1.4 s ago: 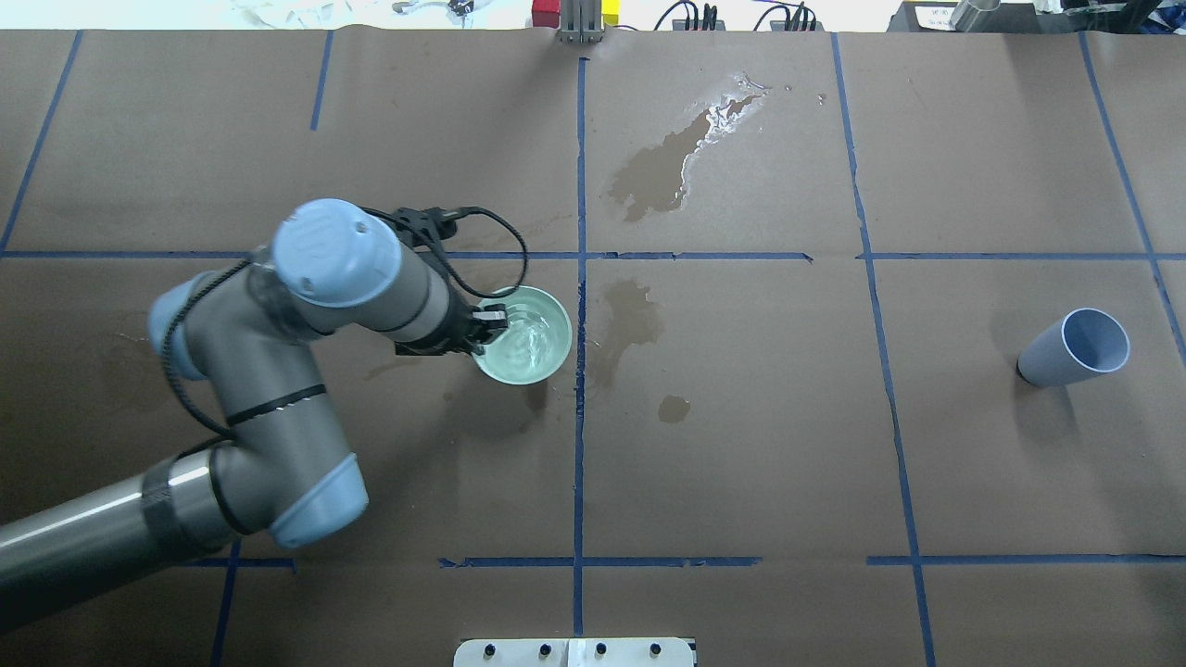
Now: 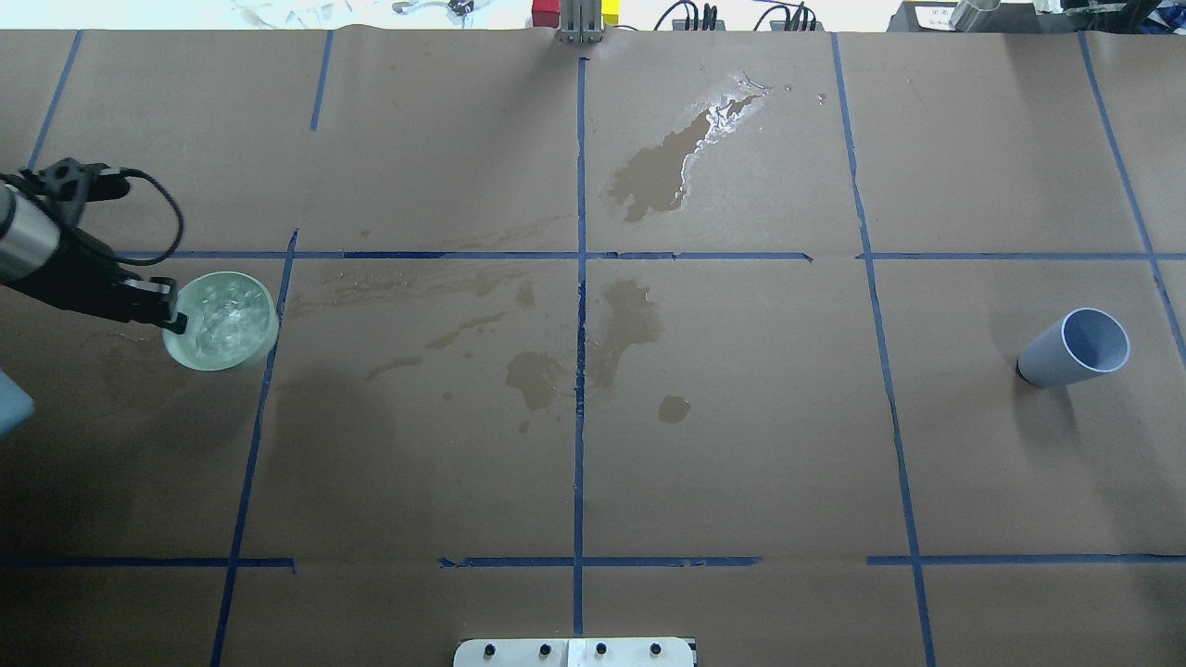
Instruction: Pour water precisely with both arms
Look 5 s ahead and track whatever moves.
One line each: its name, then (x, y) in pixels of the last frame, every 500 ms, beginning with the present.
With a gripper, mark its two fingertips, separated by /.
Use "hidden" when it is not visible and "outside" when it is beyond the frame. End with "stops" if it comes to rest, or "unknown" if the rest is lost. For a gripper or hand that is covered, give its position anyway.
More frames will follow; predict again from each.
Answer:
pale green bowl: (220, 321) (149, 323) (107, 338) (94, 350) (90, 354) (92, 358) stops
robot's left gripper: (183, 324)/(185, 324) (103, 319)/(105, 319) (65, 337)/(67, 337) (54, 348)/(56, 348) (51, 352)/(53, 352) (49, 355)/(53, 355) (46, 355)/(57, 355) (17, 335)/(55, 336) outside outside outside

